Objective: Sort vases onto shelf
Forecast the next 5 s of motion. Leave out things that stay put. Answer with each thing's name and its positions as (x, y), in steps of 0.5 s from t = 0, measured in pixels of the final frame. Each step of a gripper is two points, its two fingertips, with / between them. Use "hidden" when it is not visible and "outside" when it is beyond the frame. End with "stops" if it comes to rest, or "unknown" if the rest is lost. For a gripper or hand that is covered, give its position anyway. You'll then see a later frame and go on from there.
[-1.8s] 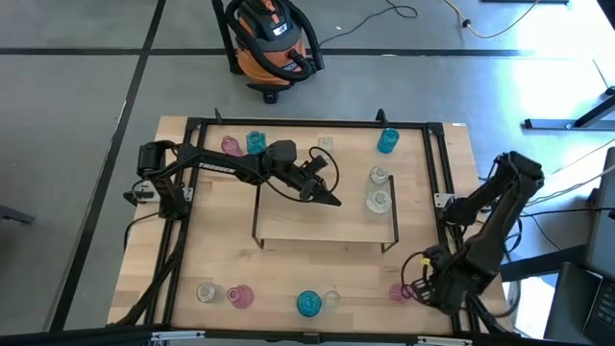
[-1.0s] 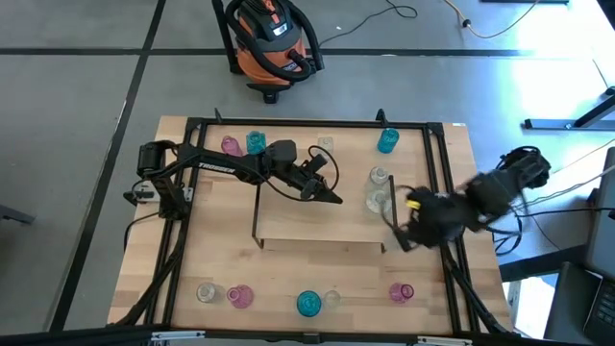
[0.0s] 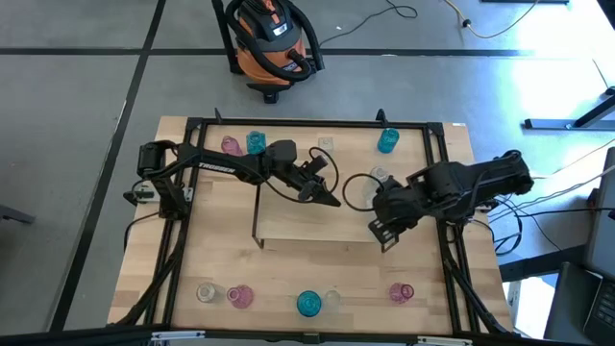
robot's left gripper: (340, 206)/(340, 206) (338, 208)/(338, 208) (338, 208)/(338, 208) (338, 209)/(338, 209) (338, 209)/(338, 209) (337, 202)/(337, 202) (273, 114)/(273, 114) (232, 125)/(233, 125) (218, 136)/(224, 140) (223, 136)/(230, 140) (225, 142)/(226, 143)
robot's right gripper: (390, 228)/(390, 228) (387, 228)/(388, 227) (385, 226)/(389, 225) (385, 225)/(389, 223) (383, 219)/(386, 217) (378, 204)/(381, 203) (376, 172)/(379, 170) (376, 143)/(379, 142) (373, 147)/(377, 145) (375, 151)/(379, 149) (375, 152)/(378, 150)

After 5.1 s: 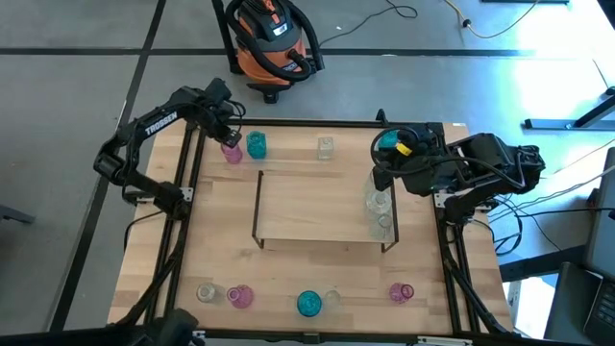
pink glass vase: (232, 149) (235, 156) (259, 143) (279, 155) (282, 178) (279, 185) (278, 186) stops
robot's left gripper: (225, 143)/(225, 143) (227, 149)/(228, 149) (244, 136)/(244, 136) (268, 145)/(268, 145) (278, 164)/(278, 165) (275, 171)/(275, 172) (274, 174)/(276, 176) (273, 173)/(275, 175) (272, 170)/(274, 176) (267, 143)/(271, 149) (243, 124)/(249, 127)
robot's right gripper: (375, 152)/(379, 150) (379, 152)/(382, 150) (379, 147)/(383, 145) (387, 143)/(390, 141) (392, 141)/(395, 138) stops

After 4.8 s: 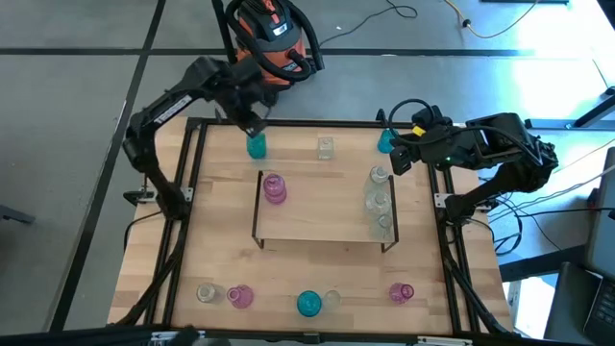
square teal vase: (256, 145) (256, 145) (256, 145) (253, 141) (263, 123) (287, 129) (302, 162) (303, 170) (304, 178) stops
robot's left gripper: (245, 123)/(251, 128) (243, 131)/(248, 133) (249, 135)/(254, 137) (249, 144)/(250, 144) (261, 116)/(261, 116) (278, 125)/(278, 125) (298, 154)/(298, 154) (305, 163)/(305, 163) (299, 174)/(300, 174) (305, 172)/(306, 173) (306, 173)/(307, 174)

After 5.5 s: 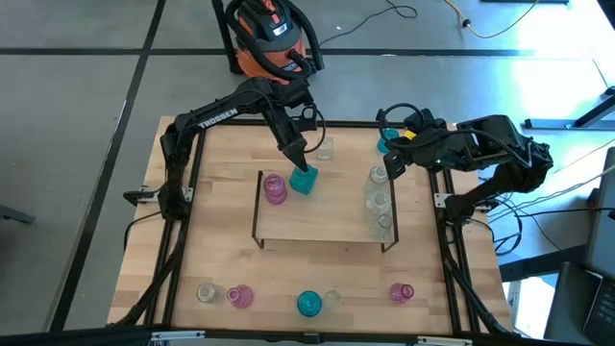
square teal vase: (304, 179) (304, 178) (307, 187) (308, 189) (308, 190) (308, 190) (308, 190) (308, 187) stops
robot's left gripper: (306, 172)/(307, 172) (305, 161)/(306, 162) (300, 166)/(300, 166) (300, 148)/(300, 148) (294, 144)/(294, 144) (290, 140)/(290, 140) stops
robot's right gripper: (387, 144)/(390, 142) (387, 144)/(390, 142) (387, 144)/(390, 142) (378, 155)/(381, 152) (333, 193)/(333, 193) (308, 200)/(308, 199) (311, 199)/(311, 199) (312, 193)/(312, 193) (312, 190)/(312, 190) (309, 193)/(309, 193) (311, 163)/(311, 163)

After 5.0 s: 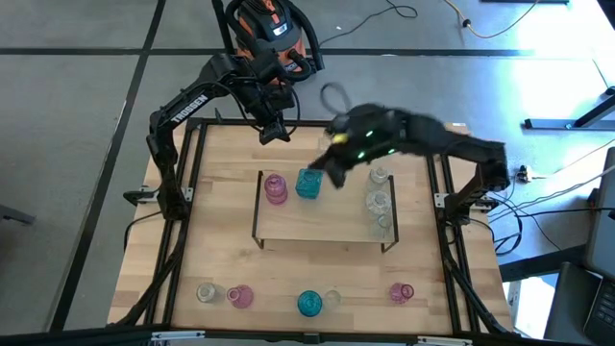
cylindrical teal vase: hidden (387, 140) (387, 140) (387, 140) (387, 140) (386, 142) (382, 141) (361, 128) (333, 144) (316, 189) (311, 213)
robot's right gripper: (311, 163)/(311, 163) (392, 110)/(392, 110) (390, 129)/(401, 127) (388, 130)/(401, 127) (389, 135)/(398, 133) (388, 136)/(393, 135) (387, 138)/(392, 136) (366, 116)/(370, 115) (345, 136)/(347, 133) (325, 182)/(326, 176) (314, 207)/(313, 201)

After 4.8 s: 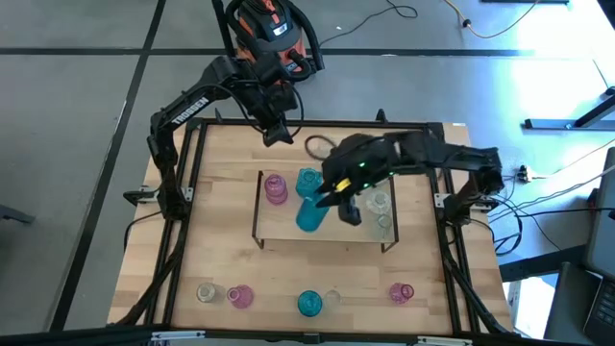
robot's left gripper: (292, 145)/(292, 145) (289, 146)/(289, 146) (288, 147)/(288, 147) (288, 147)/(288, 147) (288, 147)/(288, 147) (288, 148)/(288, 148) (288, 148)/(288, 148) (288, 148)/(288, 148) (288, 148)/(288, 148) (280, 154)/(280, 154) (227, 205)/(227, 205)
robot's right gripper: (317, 203)/(317, 197) (312, 208)/(311, 203) (306, 215)/(305, 209) (311, 210)/(311, 204) (310, 206)/(309, 200) (308, 204)/(307, 198) (308, 205)/(307, 199) (309, 208)/(308, 195) (304, 201)/(303, 186) (335, 159)/(340, 145) (356, 150)/(363, 136)

